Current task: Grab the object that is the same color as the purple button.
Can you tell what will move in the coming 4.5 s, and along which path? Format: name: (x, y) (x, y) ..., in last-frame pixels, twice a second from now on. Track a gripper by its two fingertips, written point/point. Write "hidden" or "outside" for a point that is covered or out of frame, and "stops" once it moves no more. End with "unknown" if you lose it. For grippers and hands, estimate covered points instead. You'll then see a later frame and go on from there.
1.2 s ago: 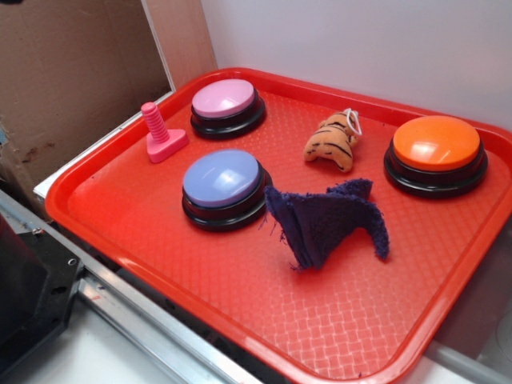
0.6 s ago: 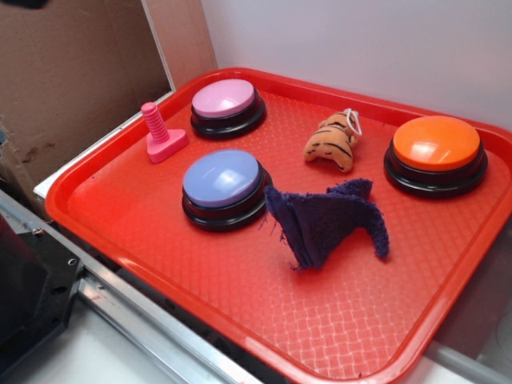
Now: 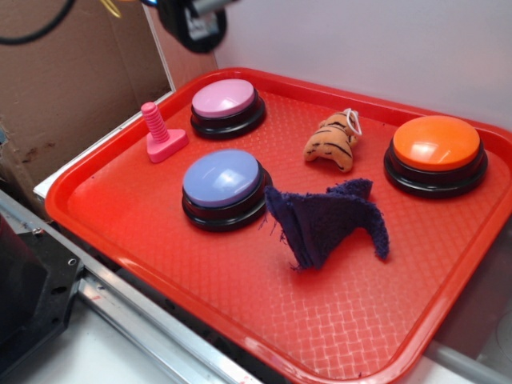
dark purple cloth: (325, 221) (325, 221) (325, 221) (325, 221) (326, 219) (328, 216) (329, 215) (316, 212) (242, 163) (139, 74)
robot's right gripper: (166, 15)/(201, 49) (139, 153)/(169, 193) (133, 178)/(163, 218) (147, 191)/(177, 232) (231, 189)/(263, 228) (297, 192)/(329, 232) (327, 202)/(347, 233) (327, 209)/(337, 224) (254, 168)/(263, 178) (123, 41)/(134, 45)

